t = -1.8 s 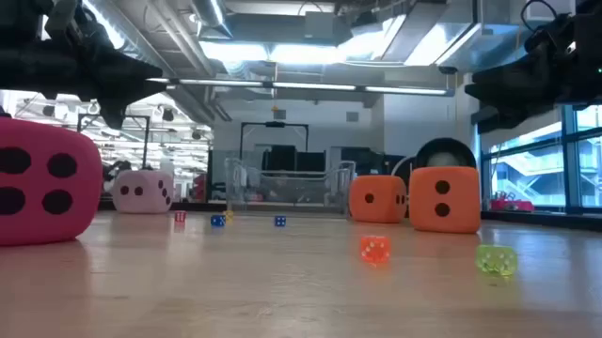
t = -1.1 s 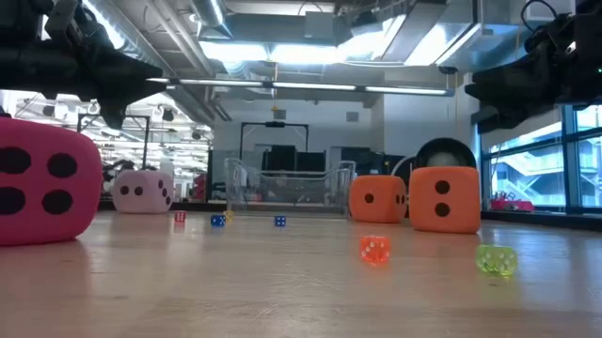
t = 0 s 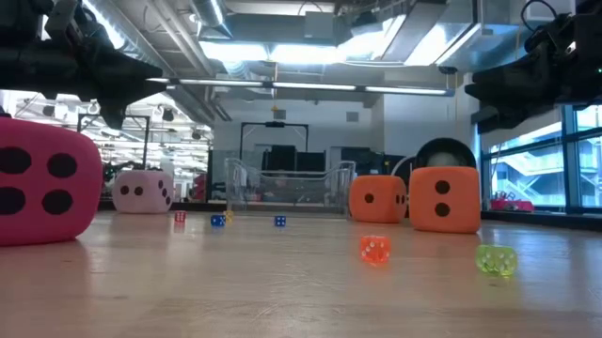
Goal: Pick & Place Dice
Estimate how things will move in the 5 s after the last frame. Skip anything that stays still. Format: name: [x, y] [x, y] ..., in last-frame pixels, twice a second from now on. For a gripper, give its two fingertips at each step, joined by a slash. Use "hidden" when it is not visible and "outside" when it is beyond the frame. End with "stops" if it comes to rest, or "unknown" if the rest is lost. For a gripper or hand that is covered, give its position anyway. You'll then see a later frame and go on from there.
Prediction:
robot's left gripper: [166, 95]/[163, 84] [166, 95]/[163, 84] [166, 95]/[163, 84] [168, 92]/[166, 81] [169, 99]/[170, 77] [156, 97]/[165, 74] [142, 91]/[161, 87] [172, 93]/[188, 88] [185, 87]/[203, 80] [184, 113]/[211, 107] [158, 135]/[187, 130]
robot's right gripper: [473, 79]/[465, 90] [472, 77]/[465, 93] [461, 84]/[463, 106] [462, 77]/[461, 109] [461, 80]/[463, 111] stops

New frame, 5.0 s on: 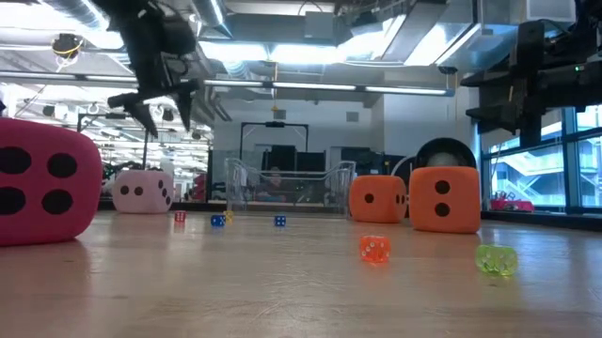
large light pink die: [143, 192] [143, 192] [148, 189] [154, 187] [157, 186] [159, 186] [160, 186] [167, 170] [206, 163] [245, 157] [285, 150]
robot's left gripper: [157, 137]/[186, 131] [144, 145]/[175, 140] [132, 156]/[163, 158] [123, 169]/[155, 176] [145, 176]/[177, 178] [150, 176]/[173, 178] [153, 171]/[171, 172] [161, 151]/[179, 149] [225, 98]/[237, 86] [255, 130]/[268, 119] [271, 136]/[279, 131]

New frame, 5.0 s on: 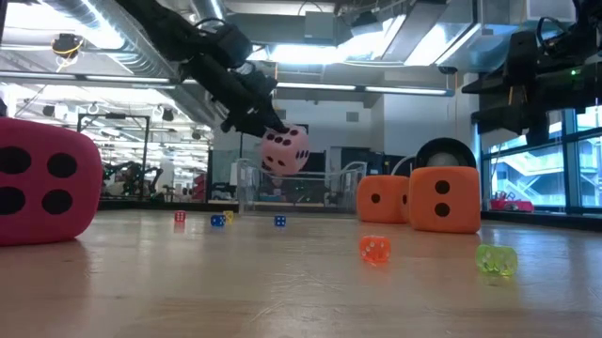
large light pink die: [285, 150] [277, 142] [265, 172] [263, 177] [262, 181] [260, 186] [262, 191] stops
robot's left gripper: [271, 136]/[279, 131] [270, 124]/[274, 127] [267, 154]/[266, 165] [268, 162]/[266, 172] [269, 164]/[267, 174] [264, 165]/[262, 176] [264, 163]/[262, 178] [279, 110]/[291, 116] [300, 67]/[315, 60] [280, 74]/[296, 60] [225, 51]/[236, 32]
robot's right gripper: [462, 91]/[471, 115] [463, 93]/[474, 117] [463, 93]/[474, 117] [463, 93]/[474, 117] [463, 93]/[473, 117] [462, 91]/[472, 116] [463, 84]/[471, 110] [467, 55]/[472, 75] [423, 86]/[427, 104] [418, 83]/[419, 107] [414, 87]/[418, 111]

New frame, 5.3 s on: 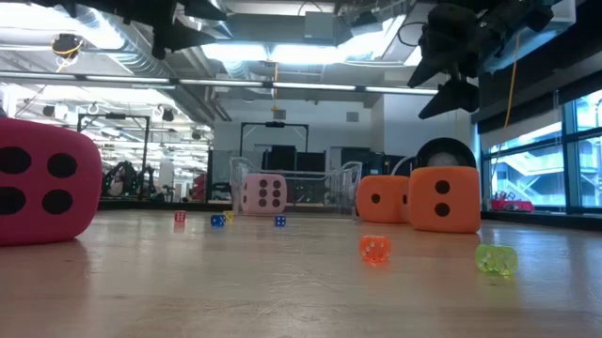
large orange die: [445, 199] [444, 199] [444, 199] [442, 198] [440, 198] [440, 198] [412, 164] [349, 91] [320, 123] [315, 164] [307, 180]
robot's left gripper: [216, 39]/[225, 19] [218, 43]/[228, 25] [218, 43]/[228, 25] [218, 44]/[228, 29] [218, 44]/[228, 29] [218, 44]/[228, 29] [218, 44]/[228, 28] [218, 44]/[228, 28] [218, 44]/[228, 28] [218, 44]/[228, 28] [217, 51]/[227, 35]
robot's right gripper: [409, 87]/[419, 118] [424, 134]/[444, 162] [431, 171]/[447, 192] [434, 178]/[440, 189] [431, 173]/[436, 185] [430, 173]/[433, 183] [422, 150]/[423, 162] [344, 53]/[346, 62] [322, 109]/[324, 106] [316, 154]/[317, 149] [308, 170]/[308, 165]

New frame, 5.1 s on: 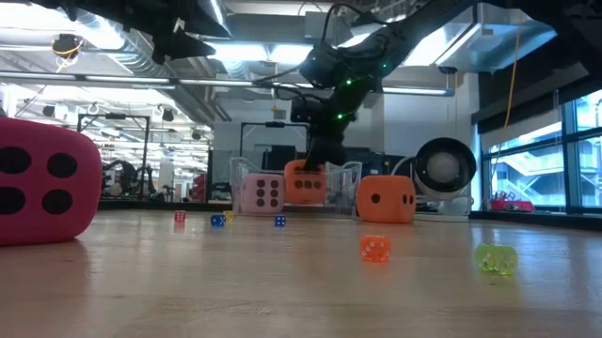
large orange die: [305, 182] [300, 182] [297, 190] [297, 192] stops
robot's right gripper: [305, 169]/[304, 164] [299, 169]/[300, 164] [297, 177]/[298, 171] [291, 179]/[292, 172] [295, 169]/[298, 156] [315, 92]/[321, 98] [350, 98]/[355, 106] [385, 110]/[396, 119] [379, 131]/[395, 141] [375, 154]/[393, 162] [378, 176]/[392, 179]

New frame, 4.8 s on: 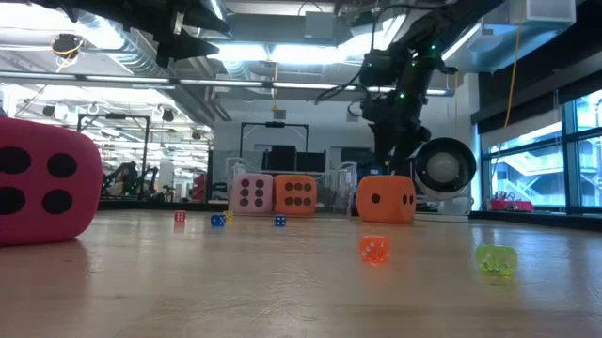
large orange die: [386, 199] [383, 192] [383, 191] [383, 191] [357, 164] [293, 98] [273, 120] [272, 141] [268, 138] [262, 139] [260, 144]
robot's left gripper: [220, 51]/[228, 31] [220, 51]/[228, 31] [220, 51]/[228, 31] [220, 51]/[228, 31] [220, 51]/[228, 31] [220, 51]/[228, 31] [203, 10]/outside [201, 11]/outside [201, 13]/outside stops
robot's right gripper: [377, 167]/[393, 171] [373, 173]/[385, 179] [375, 175]/[385, 178] [377, 175]/[382, 177] [374, 155]/[377, 161] [301, 81]/[306, 92] [278, 108]/[287, 113] [276, 128]/[286, 132] [274, 127]/[284, 131] [267, 128]/[277, 132] [259, 132]/[270, 135]

